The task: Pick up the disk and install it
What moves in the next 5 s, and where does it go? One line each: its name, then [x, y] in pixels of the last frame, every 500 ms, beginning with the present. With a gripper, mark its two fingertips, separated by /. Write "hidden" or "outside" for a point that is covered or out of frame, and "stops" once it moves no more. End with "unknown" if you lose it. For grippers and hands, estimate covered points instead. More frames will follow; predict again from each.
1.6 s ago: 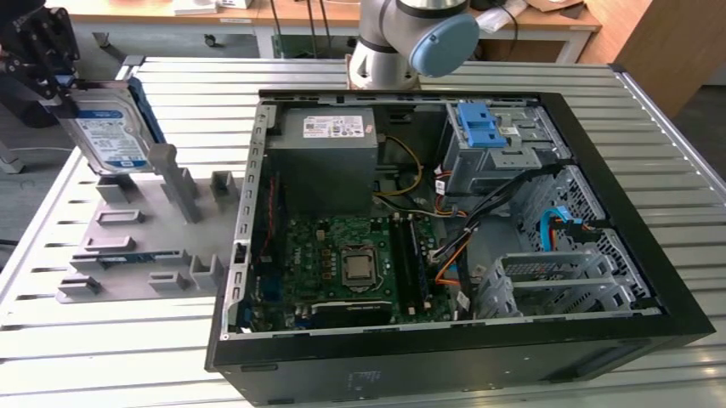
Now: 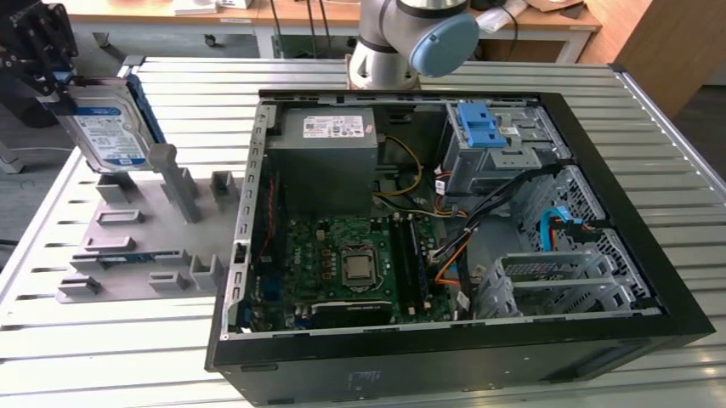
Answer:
hard drive in blue caddy: [110, 125] [109, 124] [109, 123] [108, 121] [107, 120] [106, 118] [105, 117] [105, 117] [104, 116] [103, 114] [98, 106]
gripper: [79, 105]/[70, 119] [78, 104]/[70, 118] [78, 103]/[69, 117] [77, 102]/[68, 116] [76, 100]/[67, 114] [74, 98]/[65, 111] [73, 96]/[64, 110] [73, 96]/[64, 109] [73, 96]/[64, 109] [71, 94]/[62, 107] [67, 86]/[57, 100]

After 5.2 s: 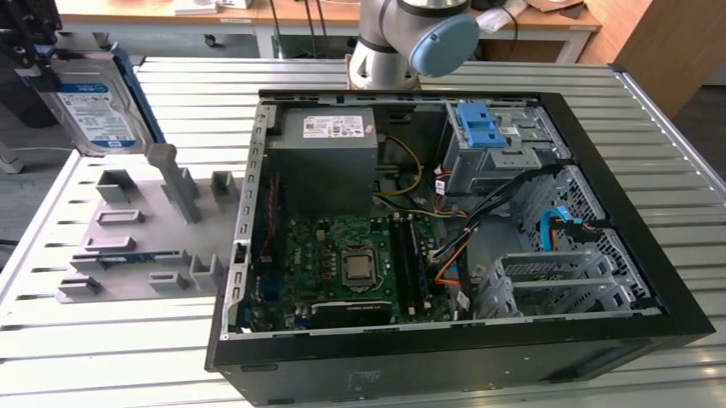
hard drive in blue caddy: [96, 103] [91, 91] [87, 83] [85, 80] [83, 77] [81, 73] [76, 67] [71, 59] [67, 52] [62, 43] [58, 35]
gripper: [64, 83]/[54, 96] [56, 71]/[46, 84] [47, 57]/[36, 70] [45, 54]/[34, 68] [45, 54]/[34, 68] [43, 51]/[32, 64] [37, 43]/[26, 56] [32, 35]/[20, 48] [27, 27]/[14, 40] [20, 17]/[7, 30] [14, 8]/[0, 20]

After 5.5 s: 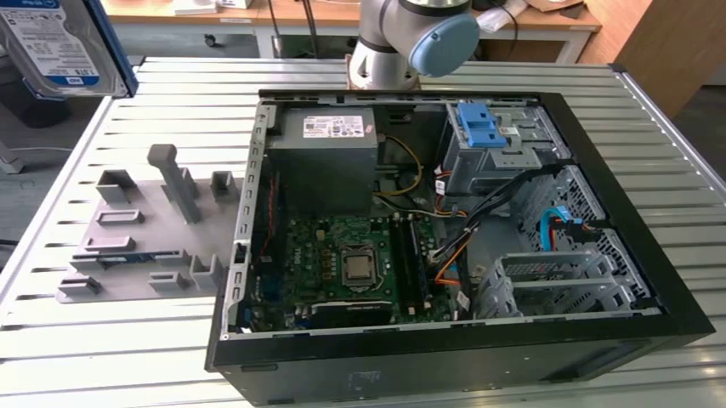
hard drive in blue caddy: [53, 26] [50, 20] [46, 15] [42, 13] [39, 14] [34, 18] [29, 21] [26, 25] [22, 27] [21, 25] [18, 20]

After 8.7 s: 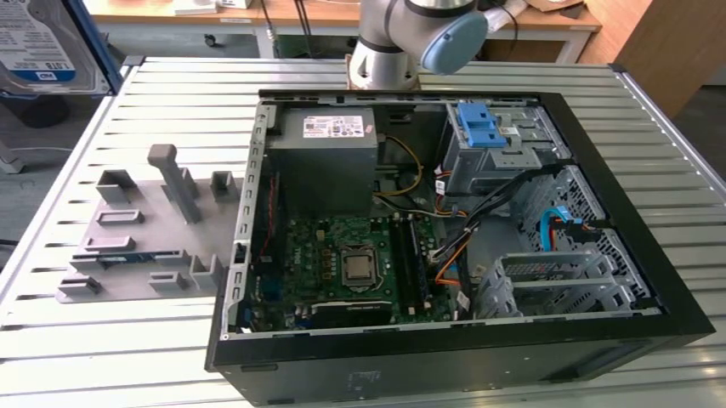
hard drive in blue caddy: [23, 22] [29, 22] [36, 23] [42, 23] [48, 24] [55, 25] [61, 26] [67, 27] [73, 28] [79, 29] [85, 31]
gripper: outside outside outside outside outside outside outside outside outside outside/[5, 2] outside/[12, 3]

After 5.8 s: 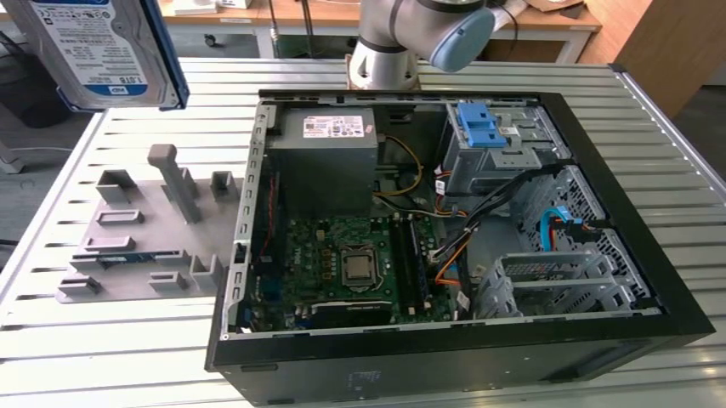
hard drive in blue caddy: [96, 33] [104, 34] [111, 36] [119, 37] [127, 39] [135, 40] [143, 41] [152, 43] [162, 44] [171, 45] [180, 46]
gripper: outside/[26, 6] outside/[34, 7] outside/[43, 8] outside/[51, 10] outside/[60, 11] outside/[69, 12] outside/[78, 14] outside/[89, 15] outside/[99, 16] outside/[111, 17] [132, 1]/[122, 18]

